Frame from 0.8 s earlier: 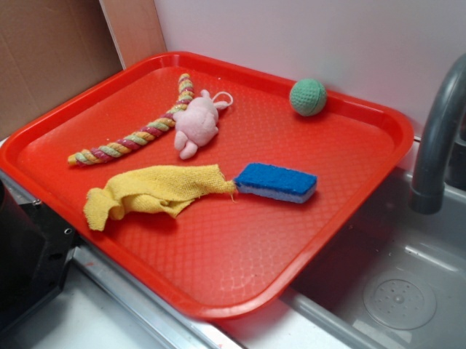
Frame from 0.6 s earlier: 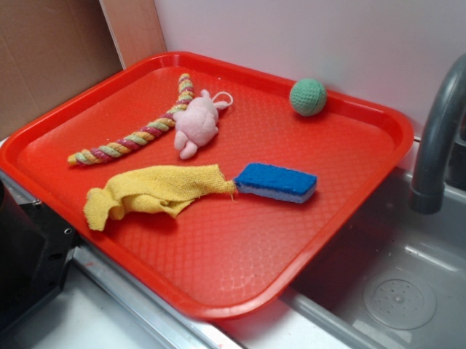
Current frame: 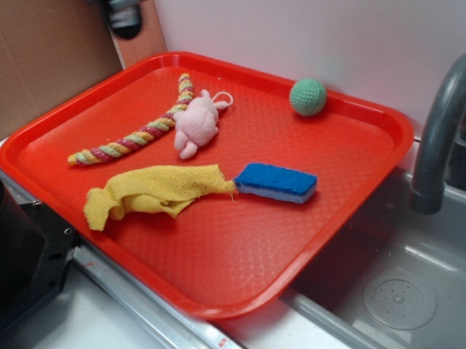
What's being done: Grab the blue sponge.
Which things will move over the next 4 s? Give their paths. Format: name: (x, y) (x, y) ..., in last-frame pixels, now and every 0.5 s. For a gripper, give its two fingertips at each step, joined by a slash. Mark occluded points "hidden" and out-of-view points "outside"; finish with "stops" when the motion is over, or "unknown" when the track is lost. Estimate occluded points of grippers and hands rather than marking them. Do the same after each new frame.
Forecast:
blue sponge: (275, 182) (275, 182) (275, 182) (275, 182) (277, 181) (279, 186) (217, 141) (141, 82) (64, 24)
yellow cloth: (154, 192) (154, 192) (154, 192) (154, 192) (154, 192) (154, 192) (152, 187) (151, 180) (149, 174)
robot's right gripper: (116, 6)/(138, 30) (262, 60)/(257, 97) (264, 149)/(236, 193) (259, 154)/(237, 201) (280, 164)/(259, 206) (298, 193)/(275, 236) (276, 197)/(263, 227) (128, 94)/(129, 118) (78, 26)/(102, 41)

